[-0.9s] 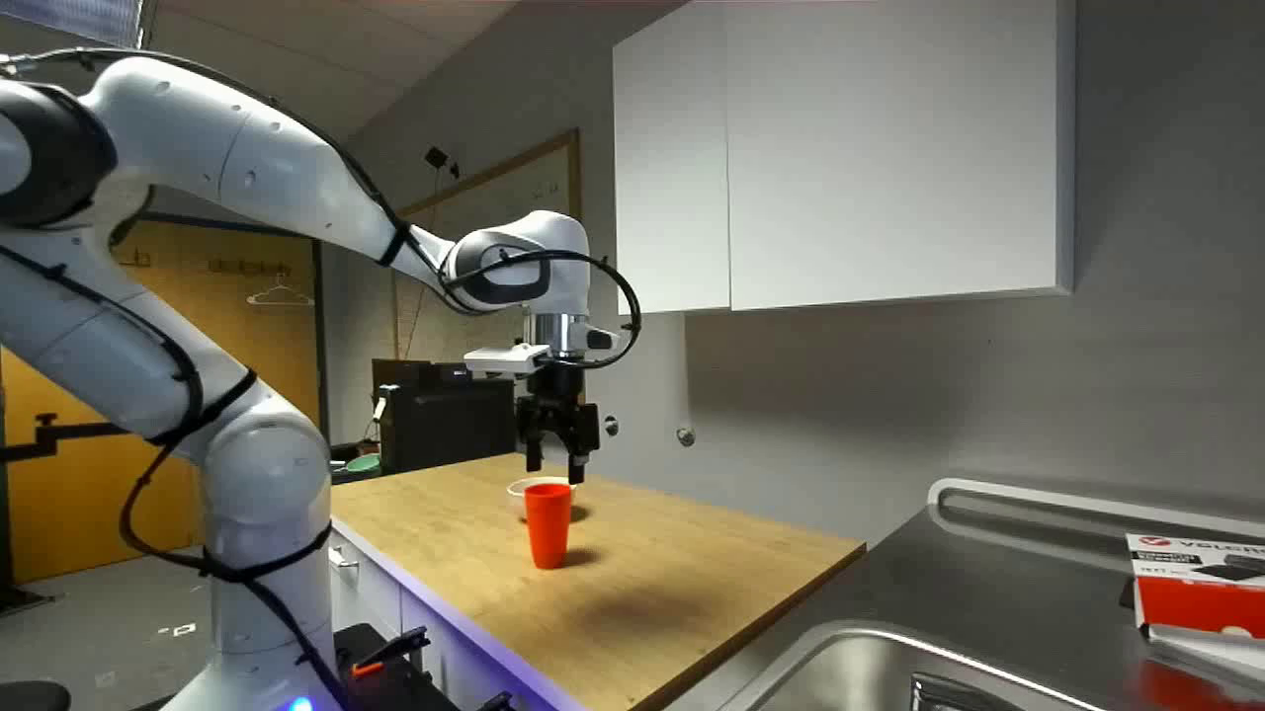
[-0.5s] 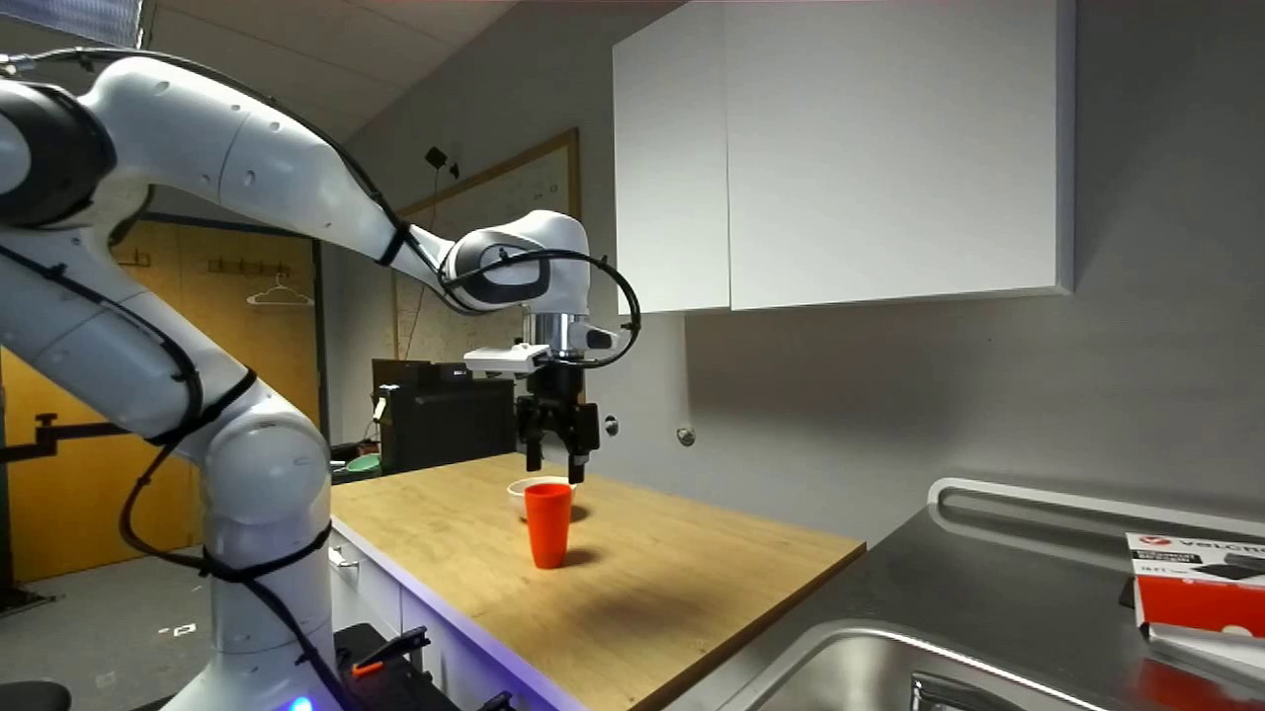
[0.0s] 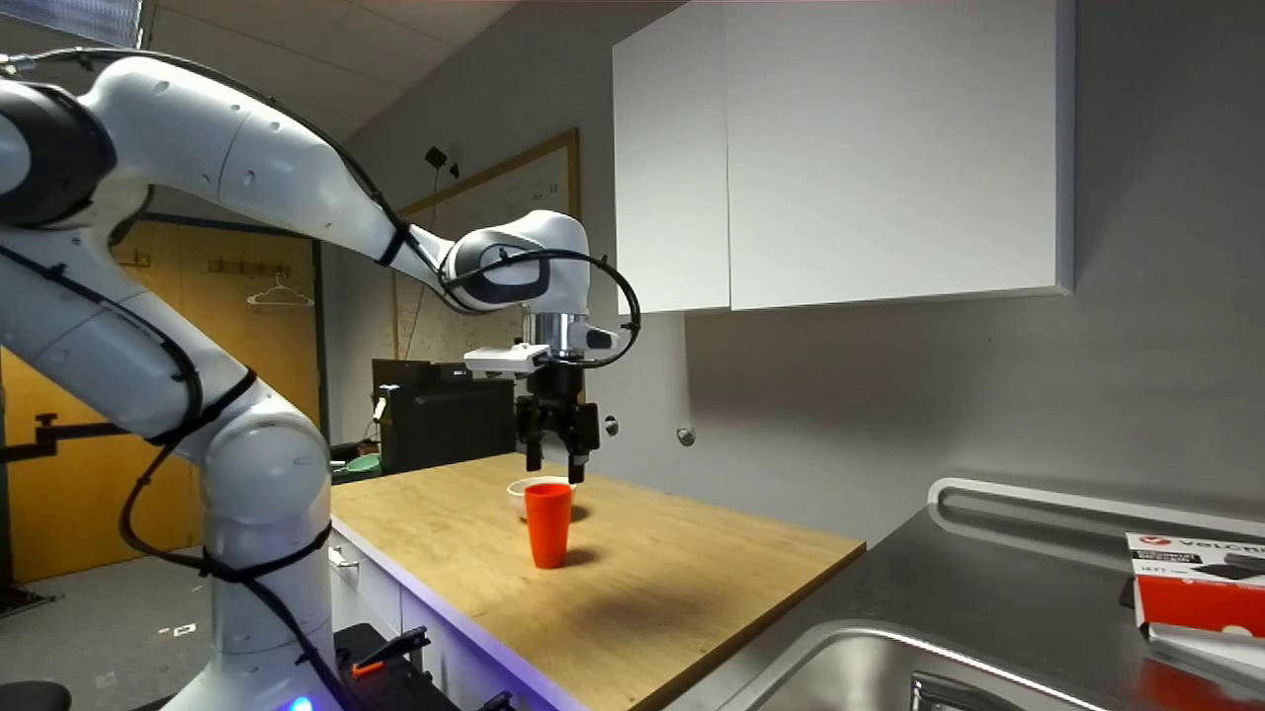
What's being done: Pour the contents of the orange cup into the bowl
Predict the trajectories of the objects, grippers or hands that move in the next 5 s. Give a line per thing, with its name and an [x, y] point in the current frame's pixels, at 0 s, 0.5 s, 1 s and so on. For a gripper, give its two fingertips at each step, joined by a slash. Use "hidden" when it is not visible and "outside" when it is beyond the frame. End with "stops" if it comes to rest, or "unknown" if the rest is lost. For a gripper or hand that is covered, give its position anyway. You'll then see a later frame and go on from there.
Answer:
orange cup: [547, 525] [547, 525] [547, 525] [547, 525] [547, 525] [547, 525] [550, 524] [554, 521] [557, 512] [559, 504] [557, 471]
gripper: [577, 483]/[537, 472] [574, 490]/[534, 478] [554, 503]/[520, 486] [542, 493]/[515, 474] [551, 489]/[527, 472] [569, 506]/[547, 488] [578, 529]/[559, 510] [573, 538]/[565, 529] [569, 525]/[568, 525] [569, 499]/[568, 499] [551, 460]/[550, 460]

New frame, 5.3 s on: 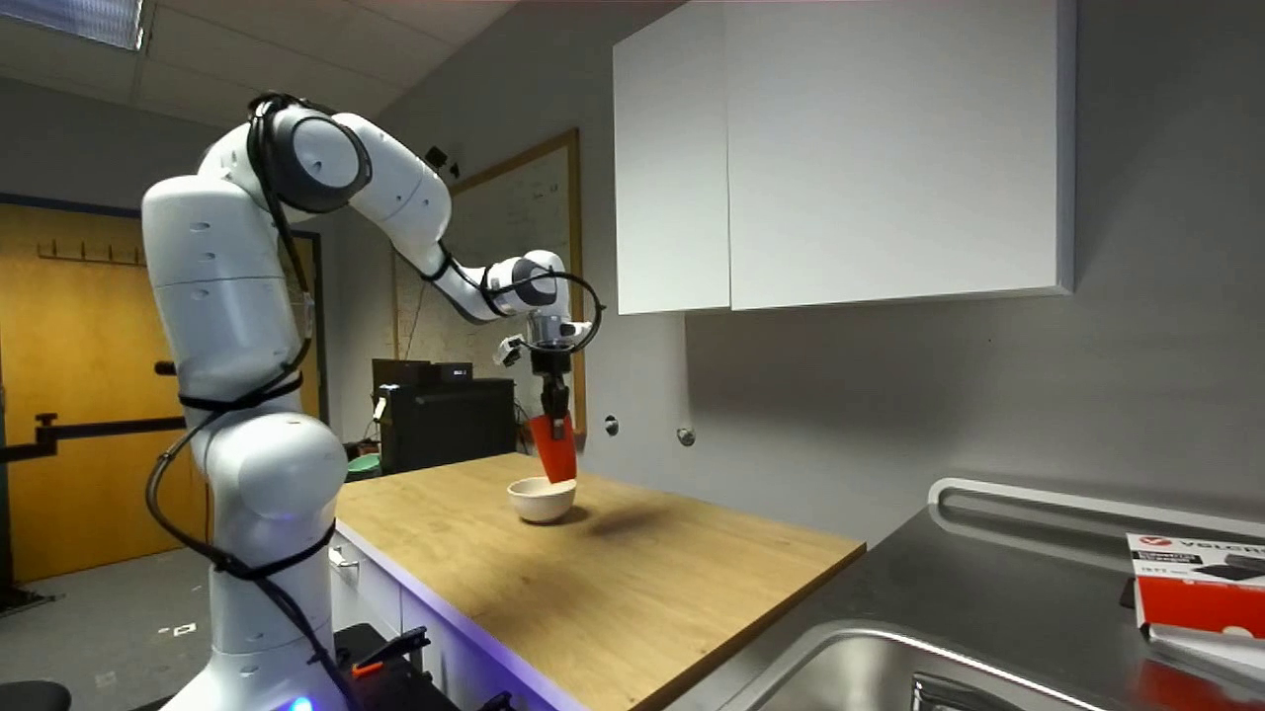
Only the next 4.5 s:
orange cup: [555, 448] [568, 450] [578, 452] [574, 450] [587, 447] [595, 446] [593, 442] [587, 436] [584, 430] [580, 427]
gripper: [559, 439]/[559, 439] [582, 428]/[582, 429] [575, 441]/[576, 441] [567, 439]/[568, 440] [578, 438]/[579, 439] [586, 437]/[587, 438] [580, 436]/[582, 437] [572, 429]/[574, 430] [567, 422]/[569, 422] [563, 421]/[565, 422]

